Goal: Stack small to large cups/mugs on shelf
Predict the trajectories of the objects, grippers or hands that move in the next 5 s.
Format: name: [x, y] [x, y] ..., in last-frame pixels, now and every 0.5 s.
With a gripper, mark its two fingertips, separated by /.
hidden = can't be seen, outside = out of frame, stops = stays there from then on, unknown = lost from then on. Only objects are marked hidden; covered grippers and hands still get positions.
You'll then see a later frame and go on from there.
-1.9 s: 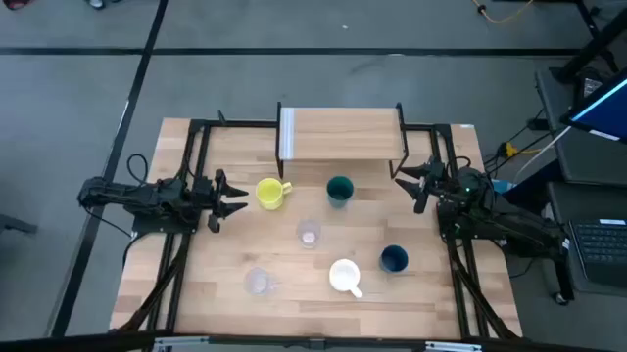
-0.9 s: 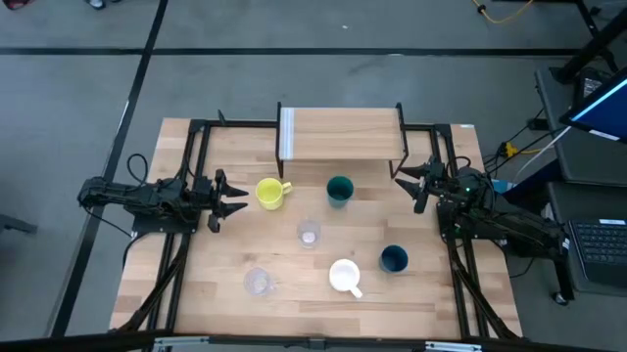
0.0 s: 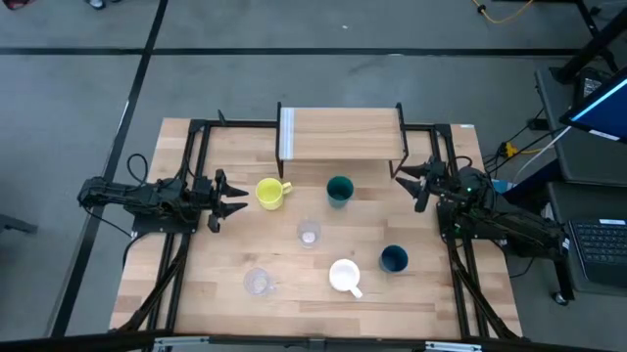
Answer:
robot's left gripper: [249, 195]/[248, 205] [249, 193]/[248, 203] [249, 192]/[248, 201] [249, 193]/[248, 203] [247, 183]/[248, 194] [240, 173]/[242, 184] [251, 175]/[254, 185] [256, 171]/[260, 181] [258, 164]/[262, 175] [254, 190]/[257, 202] [254, 199]/[258, 211]
robot's right gripper: [396, 177]/[399, 168] [397, 175]/[399, 169] [403, 174]/[402, 165] [406, 176]/[404, 164] [410, 174]/[405, 163] [422, 170]/[416, 155] [418, 184]/[406, 170] [407, 183]/[398, 166] [377, 182]/[374, 166] [345, 188]/[342, 171] [330, 199]/[331, 182]

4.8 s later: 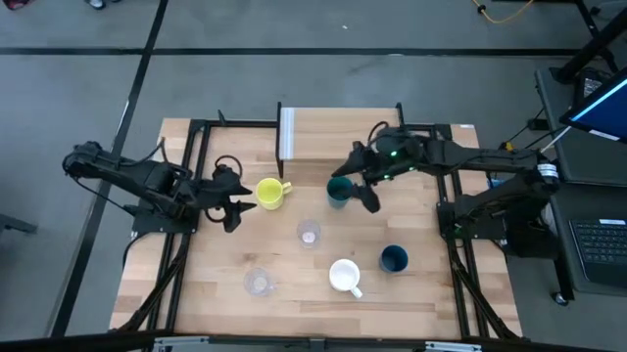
small clear plastic mug: [309, 233] [309, 233] [309, 233] hidden hidden hidden hidden [292, 176] hidden hidden hidden
robot's right gripper: [333, 195]/[332, 177] [324, 231]/[320, 212] [315, 245]/[311, 227] [316, 249]/[309, 232] [319, 247]/[312, 232] [316, 242]/[314, 238] [308, 237]/[308, 237] [303, 198]/[303, 198] [302, 148]/[302, 148] [312, 125]/[312, 125] [324, 133]/[324, 133]

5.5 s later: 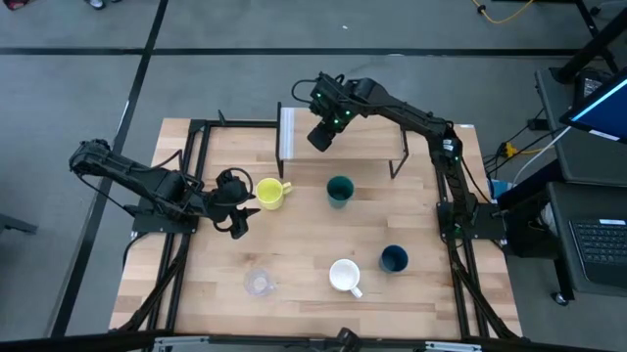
small clear plastic mug: hidden hidden hidden hidden [332, 132] [331, 133] [321, 131] [307, 129] [294, 126] stops
robot's right gripper: [320, 136]/[323, 133] [319, 131]/[324, 124] [342, 133]/[347, 124] [367, 150]/[371, 139] [353, 142]/[357, 132] [340, 142]/[344, 133] [328, 141]/[331, 132] [316, 139]/[320, 129] [305, 139]/[309, 130] [303, 137]/[308, 128] [290, 153]/[293, 144]

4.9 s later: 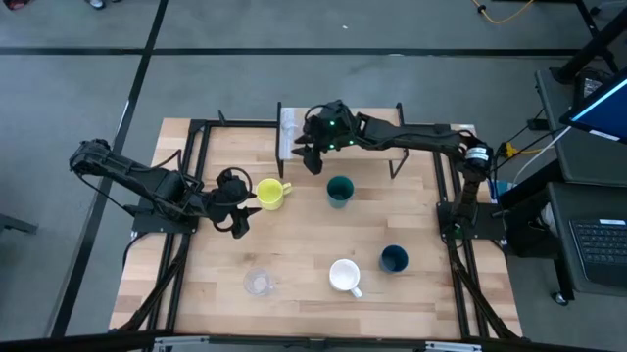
robot's left gripper: [257, 197]/[261, 209] [257, 197]/[261, 209] [257, 197]/[261, 209] [257, 197]/[261, 209] [257, 204]/[260, 215] [248, 263]/[247, 275] [246, 283]/[245, 296] [254, 286]/[252, 298] [255, 286]/[253, 298] [260, 280]/[258, 292] [259, 285]/[259, 286]
robot's right gripper: [293, 151]/[295, 142] [287, 146]/[290, 138] [289, 137]/[293, 129] [289, 130]/[294, 121] [291, 164]/[292, 155] [326, 192]/[328, 181] [328, 208]/[329, 196] stops

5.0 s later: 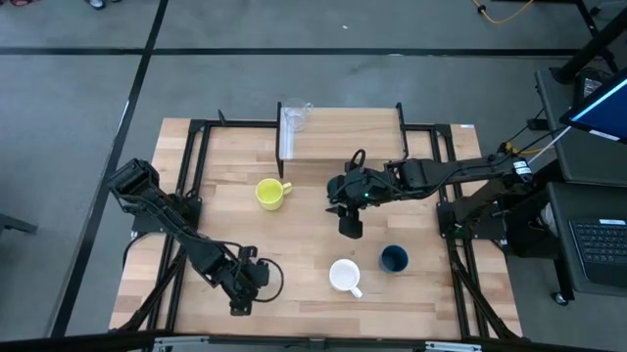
robot's left gripper: [260, 285]/[260, 286] [279, 239]/[279, 239] [292, 169]/[292, 169] [299, 145]/[299, 145] [300, 148]/[300, 148] [300, 144]/[300, 149] [302, 134]/[304, 140] [276, 154]/[277, 162] [252, 175]/[254, 182] [269, 198]/[271, 204] [273, 195]/[276, 201]
robot's right gripper: [327, 211]/[329, 199] [337, 208]/[338, 196] [359, 198]/[362, 186] [361, 199]/[363, 186] [361, 199]/[363, 186] [361, 199]/[363, 186] [362, 199]/[364, 186] [361, 199]/[364, 186] [357, 198]/[360, 186] stops

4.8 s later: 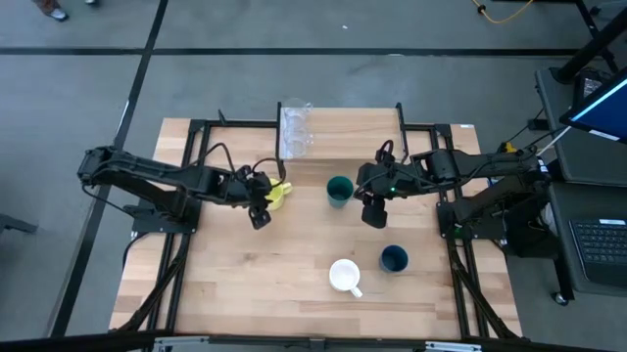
yellow mug: [271, 194] [271, 194] [271, 194] [271, 194] [271, 194] hidden hidden hidden [324, 163] [325, 190] [325, 199]
robot's left gripper: [269, 195]/[271, 201] [276, 201]/[278, 207] [277, 198]/[279, 205] [274, 192]/[280, 201] [272, 196]/[277, 205] [273, 200]/[278, 209] [277, 211]/[278, 211] [308, 193]/[308, 193] [320, 178]/[320, 178] [318, 209]/[318, 209] [318, 213]/[318, 213]
robot's right gripper: [354, 198]/[357, 185] [353, 198]/[356, 185] [353, 198]/[356, 185] [353, 198]/[356, 185] [354, 198]/[356, 185] [354, 198]/[356, 185] [354, 198]/[356, 185] [374, 209]/[377, 197] [375, 186]/[382, 175] [353, 199]/[357, 185] [343, 206]/[346, 188]

